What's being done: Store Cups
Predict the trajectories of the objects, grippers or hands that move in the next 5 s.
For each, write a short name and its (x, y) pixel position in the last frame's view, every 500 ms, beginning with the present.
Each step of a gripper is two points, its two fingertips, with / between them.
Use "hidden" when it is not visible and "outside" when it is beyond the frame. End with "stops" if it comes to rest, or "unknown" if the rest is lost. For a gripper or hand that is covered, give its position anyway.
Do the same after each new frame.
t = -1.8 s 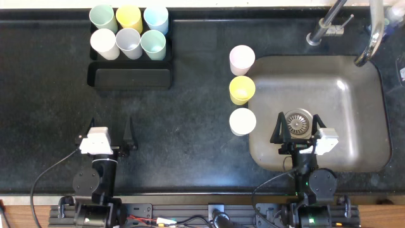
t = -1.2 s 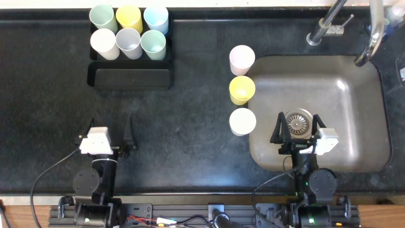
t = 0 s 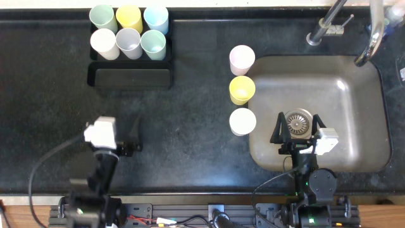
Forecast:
pink cup: (242, 60) (242, 60) (242, 60) (235, 54) (227, 49) (220, 43) (171, 52) (121, 61) (98, 68) (99, 71) (100, 72)
left gripper: (102, 117)/(139, 115) (148, 3)/(152, 22) (232, 38)/(239, 51) (224, 38)/(231, 47) (216, 38)/(222, 44) (209, 37)/(213, 41) (160, 48)/(164, 51) (110, 58)/(115, 61) (87, 66)/(92, 69) (88, 70)/(93, 72) (78, 77)/(96, 69)

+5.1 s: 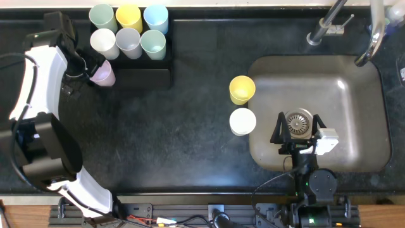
yellow cup: (242, 90) (242, 90) (242, 90) (242, 90) (237, 91) (176, 69) (137, 60) (122, 61) (126, 70) stops
left gripper: (76, 79)/(97, 68) (179, 60)/(196, 67) (224, 87)/(240, 93) (225, 87)/(242, 94) (226, 88)/(231, 91) (164, 66)/(169, 69) (126, 59)/(131, 61) (112, 61)/(117, 62) (116, 70)/(121, 71) (106, 79)/(128, 67) (92, 82)/(117, 68)

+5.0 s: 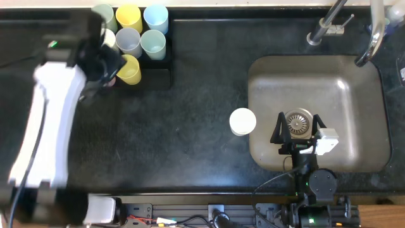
left gripper: (92, 82)/(117, 68) (85, 102)/(121, 96) (89, 113)/(127, 112) (94, 117)/(132, 118) stops
right gripper: (281, 112)/(316, 115) (281, 112)/(316, 115) (281, 112)/(316, 115) (281, 112)/(316, 115) (281, 112)/(316, 115) (283, 110)/(317, 114) (285, 108)/(319, 113) (287, 106)/(321, 112) (251, 117)/(277, 110) (247, 120)/(270, 110) (249, 115)/(254, 113)

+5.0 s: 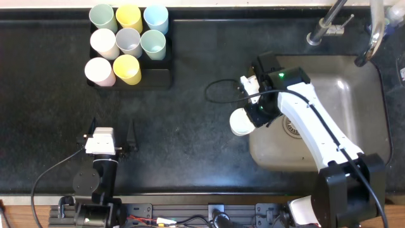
white cup: (242, 122) (234, 95) (163, 54) (157, 70) stops
right gripper: (249, 115)/(254, 113) (241, 92)/(246, 89) (172, 52)/(177, 49) (161, 66)/(166, 62) (162, 67)/(166, 64) (162, 69)/(166, 65) (161, 71)/(170, 62) (158, 71)/(177, 52) (179, 51)/(203, 36) (268, 24)/(301, 21) (282, 65)/(319, 67)

